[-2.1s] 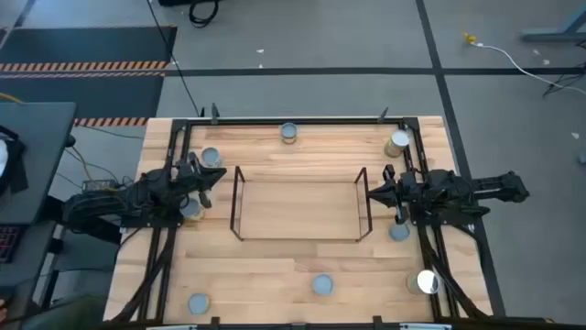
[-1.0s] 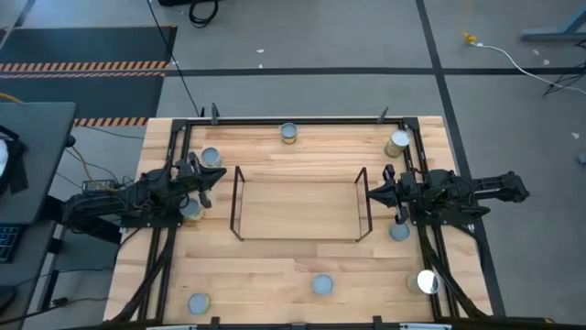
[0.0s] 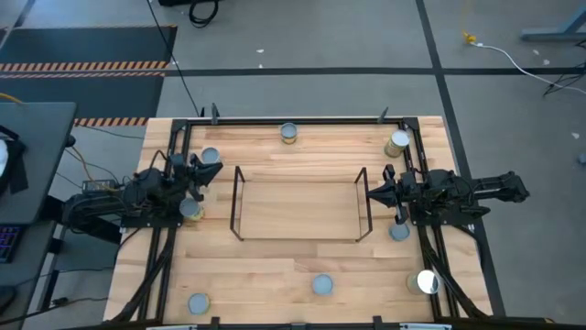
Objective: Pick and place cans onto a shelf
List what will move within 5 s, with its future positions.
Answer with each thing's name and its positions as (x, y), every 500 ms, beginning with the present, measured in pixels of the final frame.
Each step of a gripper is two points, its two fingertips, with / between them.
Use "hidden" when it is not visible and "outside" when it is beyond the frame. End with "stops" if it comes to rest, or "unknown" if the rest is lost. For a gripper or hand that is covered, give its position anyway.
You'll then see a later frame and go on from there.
tin can with yellow-green label: (191, 210) (191, 210) (191, 210) (191, 210) (191, 210) (191, 210) (191, 210) hidden hidden hidden (224, 160)
robot's left gripper: (223, 164)/(223, 165) (215, 164)/(215, 164) (184, 187)/(194, 195) (185, 191)/(199, 207) (183, 190)/(198, 206) (185, 192)/(202, 204) (190, 208)/(207, 219) (194, 207)/(204, 215) (196, 212)/(196, 213) (198, 205)/(198, 206) (219, 167)/(219, 168)

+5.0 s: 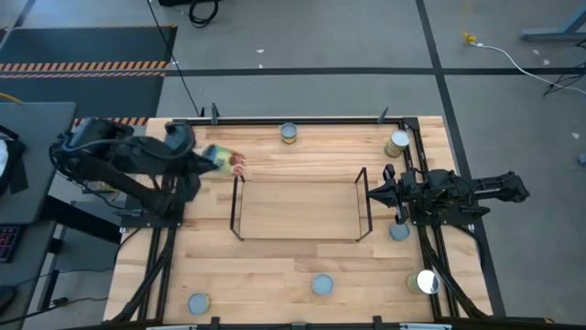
tin can with yellow-green label: (224, 160) (254, 172) hidden hidden hidden hidden hidden (258, 188) stops
robot's left gripper: (219, 167)/(219, 168) (255, 182)/(255, 183) (269, 202)/(269, 203) (265, 185)/(265, 186) (260, 190)/(261, 191) (259, 185)/(263, 197) (276, 218)/(277, 235) (278, 289)/(274, 308) (256, 275)/(260, 291) (262, 264)/(266, 280) (264, 251)/(267, 266)
robot's right gripper: (367, 194)/(366, 193) (367, 194)/(366, 193) (367, 194)/(366, 193) (367, 194)/(366, 193) (367, 194)/(366, 193) (367, 194)/(366, 193) (367, 194)/(366, 193) (367, 194)/(366, 193) (368, 194)/(368, 193) (379, 186)/(379, 185) (335, 239)/(335, 238)

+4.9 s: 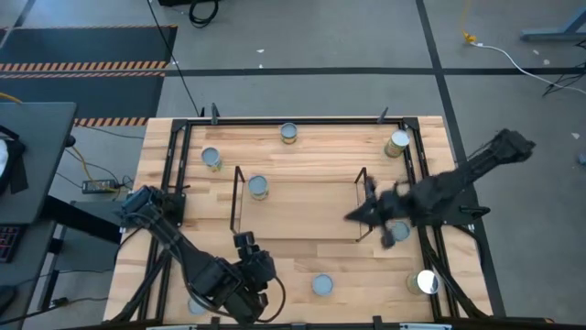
tin can with reddish label: (322, 284) (322, 284) (322, 284) (322, 284) (320, 273) (290, 192) stops
robot's left gripper: (268, 252)/(271, 267) (264, 250)/(268, 264) (266, 248)/(270, 262) (268, 246)/(272, 260) (265, 247)/(268, 261) (244, 212)/(248, 225) (244, 198)/(248, 211) (244, 196)/(248, 210) (244, 191)/(249, 204) (240, 155)/(250, 170) (281, 131)/(293, 149)
robot's right gripper: (343, 222)/(343, 220) (324, 294)/(319, 282) (325, 304)/(313, 280) (326, 299)/(314, 276) (317, 283)/(310, 264) (283, 201)/(287, 184) (283, 200)/(287, 184) (284, 203)/(289, 183) (284, 189)/(289, 168) (323, 174)/(330, 152) (334, 200)/(336, 176)

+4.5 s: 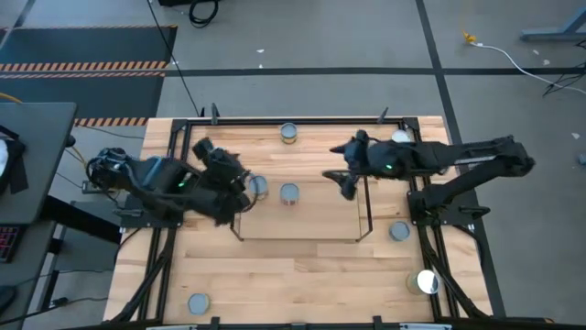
tin can with yellow label: (288, 133) (288, 133) (288, 133) (288, 133) (288, 133) (292, 145) (300, 176) (308, 207) (297, 223) (291, 221) (288, 219)
robot's left gripper: (240, 155)/(250, 170) (281, 131)/(293, 149) (284, 116)/(297, 130) (275, 119)/(289, 127) (280, 125)/(286, 128) (281, 126)/(281, 126) (288, 145)/(288, 145) (304, 204)/(304, 205) (299, 213)/(299, 214) (289, 210)/(290, 210) (286, 206)/(288, 213)
robot's right gripper: (323, 174)/(330, 152) (334, 200)/(336, 176) (332, 203)/(333, 179) (330, 193)/(333, 170) (330, 193)/(333, 169) (332, 194)/(335, 170) (333, 194)/(336, 171) (333, 196)/(336, 173) stops

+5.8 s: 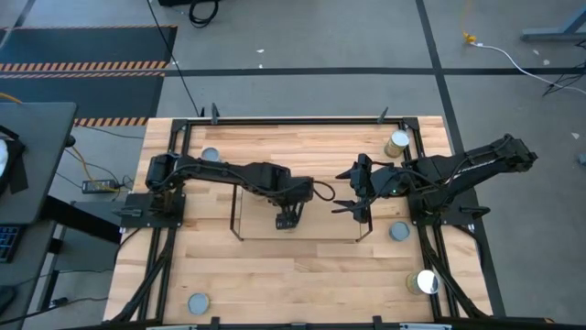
robot's left gripper: (291, 194)/(292, 214) (290, 195)/(290, 214) (284, 196)/(285, 212) (282, 192)/(283, 208) (282, 191)/(283, 209) (282, 191)/(283, 209) (281, 190)/(283, 208) (281, 189)/(283, 209) (268, 165)/(269, 186) (239, 120)/(247, 138) (228, 108)/(239, 124)
robot's right gripper: (333, 202)/(336, 179) (334, 202)/(336, 179) (334, 202)/(337, 179) (334, 204)/(337, 180) (334, 204)/(337, 181) (334, 204)/(337, 181) (334, 204)/(336, 181) (333, 202)/(335, 179) (332, 161)/(340, 138) (355, 105)/(373, 92) (376, 101)/(396, 95)

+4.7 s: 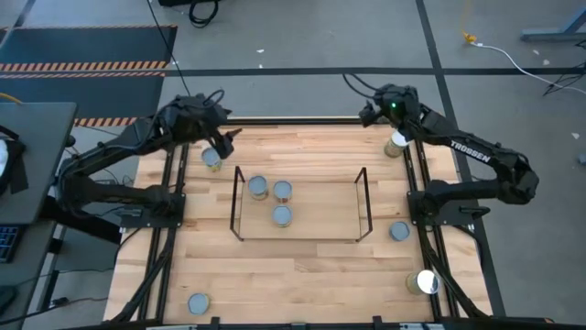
tall can with green label: (396, 144) (396, 144) (396, 144) (396, 144) (396, 144) (396, 144) (395, 142) (389, 133) (354, 123) (325, 138) (321, 145)
robot's right gripper: (366, 101)/(386, 92) (380, 103)/(400, 97) (377, 121)/(396, 109) (383, 137)/(398, 122) (387, 144)/(398, 127) (386, 145)/(396, 128) (395, 151)/(403, 134) (392, 142)/(399, 128) (351, 128)/(359, 113) (322, 148)/(328, 133) (320, 154)/(325, 139)

